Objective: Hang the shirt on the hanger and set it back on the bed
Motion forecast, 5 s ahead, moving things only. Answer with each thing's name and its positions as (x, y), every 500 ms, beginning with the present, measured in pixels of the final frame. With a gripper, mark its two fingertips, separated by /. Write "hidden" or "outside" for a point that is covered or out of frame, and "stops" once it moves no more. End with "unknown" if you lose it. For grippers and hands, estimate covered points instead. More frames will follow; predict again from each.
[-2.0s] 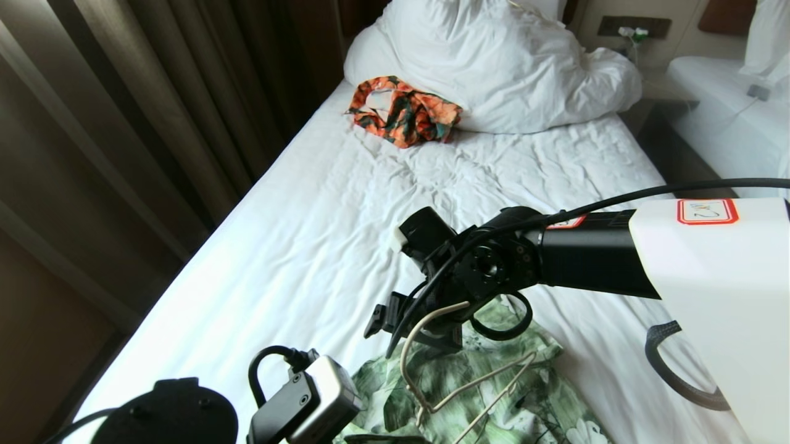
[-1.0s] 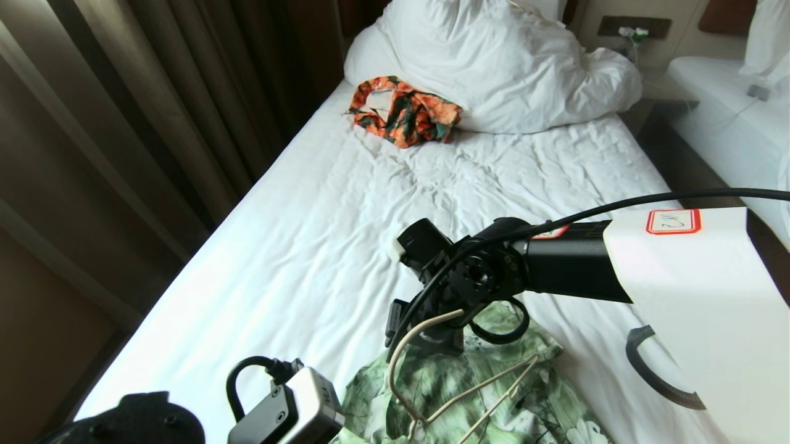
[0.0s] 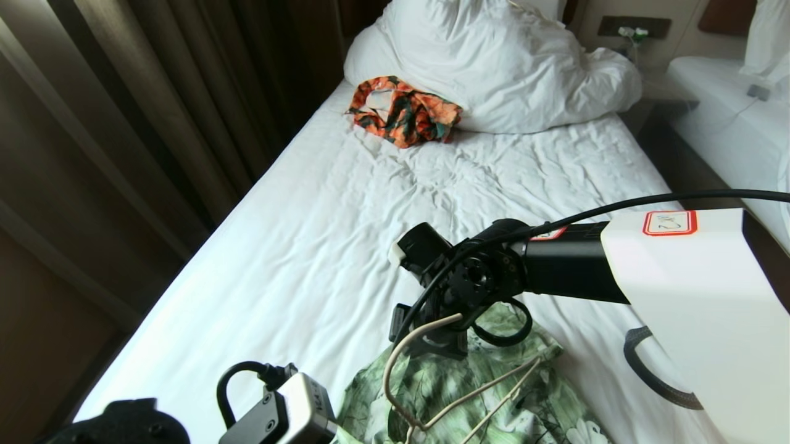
green floral shirt: (464, 390) (464, 389) (463, 388) (462, 388) (461, 389) (458, 389) (453, 390) (445, 391) (437, 392) stops
beige wire hanger: (439, 416) (425, 409) (404, 406) (381, 412) (364, 416) (345, 414) (329, 407) (320, 391) (310, 375) (301, 365) (301, 363)
robot's left gripper: outside outside outside outside outside outside outside outside (305, 431)/(308, 435) (294, 427)/(297, 431) (298, 426)/(302, 430)
robot's right gripper: (405, 358)/(406, 359) (415, 340)/(416, 340) (427, 329)/(428, 329) (439, 320)/(440, 320) (450, 319)/(451, 320) (451, 316)/(452, 316) (450, 316)/(451, 316) (451, 314)/(452, 314) (441, 321)/(442, 321) (410, 320)/(441, 334) (386, 326)/(434, 345)

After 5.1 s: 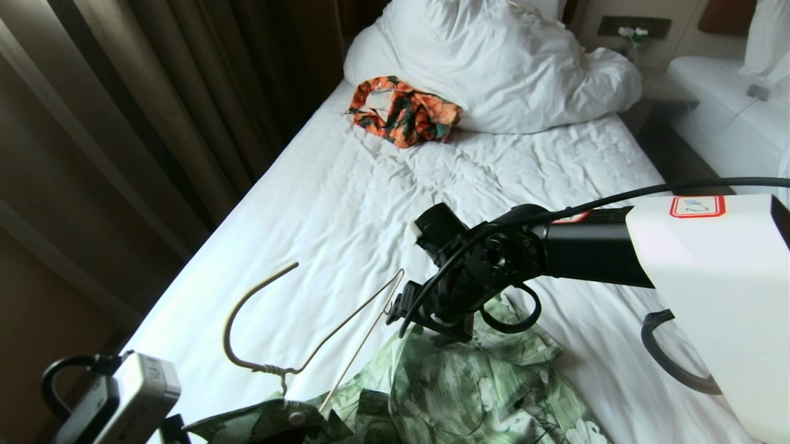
green floral shirt: (432, 391) (432, 390) (432, 391) (432, 390) (437, 385) (455, 378) (471, 371) (477, 366) (485, 360) (499, 352) (523, 345)
beige wire hanger: (301, 363) (298, 363) (298, 364) (305, 355) (342, 336) (398, 351) (428, 377) (445, 395) (468, 392) (500, 365) (530, 321)
robot's left gripper: (299, 426)/(302, 430) (298, 426)/(301, 430) (297, 427)/(301, 431) (299, 422)/(302, 426) (332, 395)/(336, 399) (377, 424)/(381, 429) outside outside outside outside (519, 396)/(524, 400)
robot's right gripper: (385, 326)/(434, 346) (374, 326)/(427, 346) (385, 342)/(413, 349) (412, 334)/(413, 335) (448, 302)/(449, 302) (479, 290)/(480, 291) (493, 267)/(494, 267) (501, 253)/(502, 253) (504, 243)/(505, 243) (514, 242)/(515, 242) (537, 237)/(538, 237)

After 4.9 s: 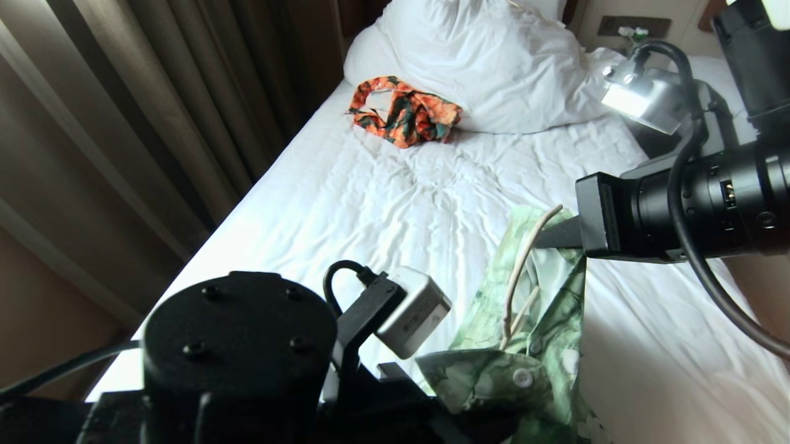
green floral shirt: (518, 348) (537, 338) (553, 339) (570, 332) (587, 323) (597, 311) (587, 297) (590, 287) (616, 285) (633, 286) (645, 286)
beige wire hanger: (521, 326) (552, 307) (562, 290) (560, 266) (560, 239) (569, 208) (573, 185) (587, 170) (623, 173) (653, 177) (671, 176)
robot's left gripper: (507, 411)/(513, 416) (549, 362)/(555, 365) (559, 337)/(565, 340) (540, 306)/(546, 307) (555, 280)/(562, 282) (566, 251)/(573, 252) (568, 229)/(576, 230) (589, 220)/(598, 220) (624, 227)/(634, 229) (659, 229)/(669, 231) (675, 226)/(687, 227)
robot's right gripper: (533, 243)/(535, 243) (538, 240)/(539, 241) (572, 251)/(573, 251) (616, 250)/(616, 250) (647, 302)/(647, 301) (669, 328)/(668, 321) (776, 297)/(724, 260) outside (764, 43)/(763, 44) (714, 83)/(714, 58) (627, 137)/(651, 91)

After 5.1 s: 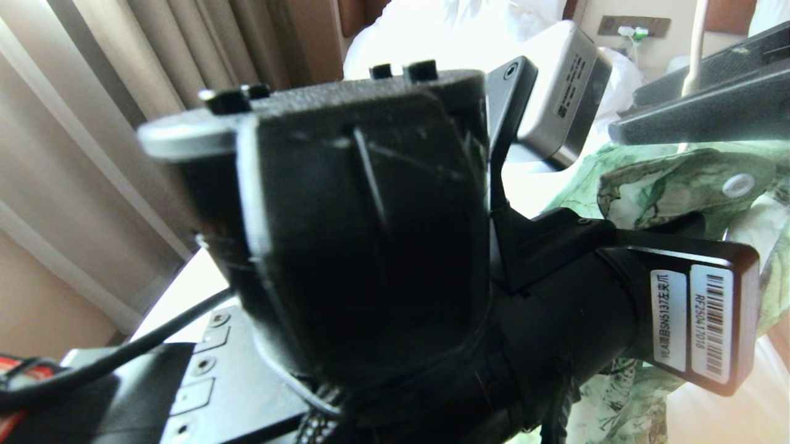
green floral shirt: (648, 286) (654, 284) (660, 286) (649, 294) (623, 308) (606, 314) (586, 306) (562, 291) (563, 247) (551, 205) (549, 202)
beige wire hanger: (676, 175) (687, 167) (688, 170) (685, 176) (673, 189) (676, 191) (679, 160) (677, 129) (673, 59) (673, 33) (672, 35)
robot's left gripper: (676, 223)/(688, 225) (713, 213)/(727, 215) (692, 234)/(735, 243) (606, 215)/(756, 245) (561, 188)/(755, 221) (487, 184)/(671, 219) (387, 148)/(438, 148) (299, 196)/(300, 196) (248, 227)/(249, 228) (220, 234)/(221, 234) (207, 231)/(208, 231)
robot's right gripper: (611, 132)/(635, 97) (605, 115)/(610, 110) (605, 113)/(610, 107) (611, 111)/(615, 106) (621, 115)/(625, 110) (635, 111)/(639, 106) (646, 76)/(650, 73) (655, 41)/(661, 38) outside outside outside

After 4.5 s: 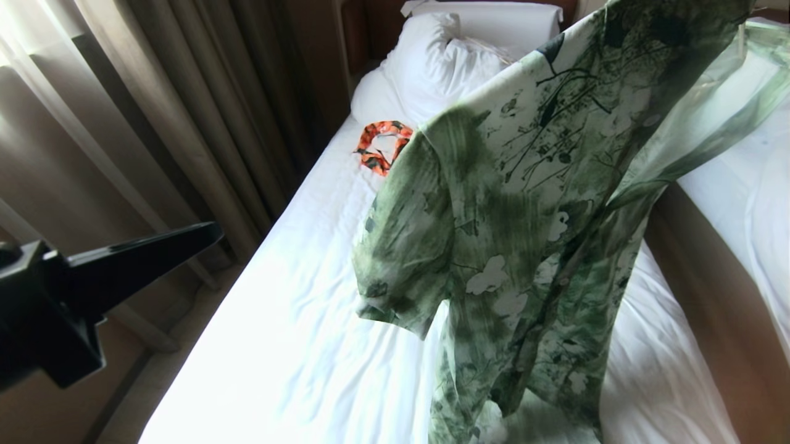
beige wire hanger: (673, 31) (672, 35) (671, 39) (656, 46) (641, 52) (637, 54) (636, 57) (640, 57) (646, 55) (655, 55) (663, 56)
robot's left gripper: (218, 234)/(219, 234) (207, 231)/(208, 231) (237, 207)/(238, 208) (341, 210)/(355, 213) (376, 179)/(419, 186) (397, 174)/(452, 182) (429, 186)/(461, 191) (432, 189)/(433, 190) (403, 203)/(404, 203) (397, 225)/(397, 225) (408, 235)/(412, 236)

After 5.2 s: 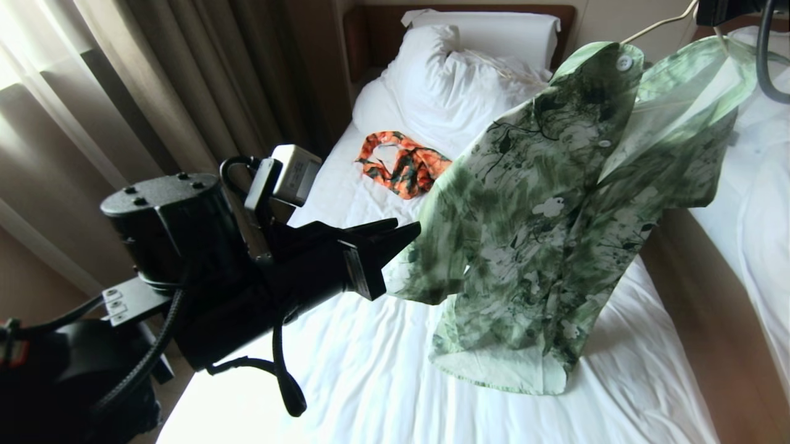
green floral shirt: (562, 212) (557, 183) (552, 154) (560, 147) (568, 139) (576, 134) (579, 135) (581, 137) (584, 145) (578, 157) (565, 165)
beige wire hanger: (667, 57) (660, 35) (654, 12) (665, 9) (676, 6) (686, 4) (690, 3) (694, 3) (693, 8) (677, 25) (657, 43)
robot's left gripper: (397, 225)/(418, 230) (340, 211)/(373, 216) (271, 246)/(272, 246) (211, 297)/(212, 297) (168, 309)/(169, 309) (130, 332)/(131, 332) (104, 332)/(105, 332) (101, 321)/(102, 321) (97, 256)/(97, 256) (167, 216)/(168, 216) (333, 187)/(335, 187)

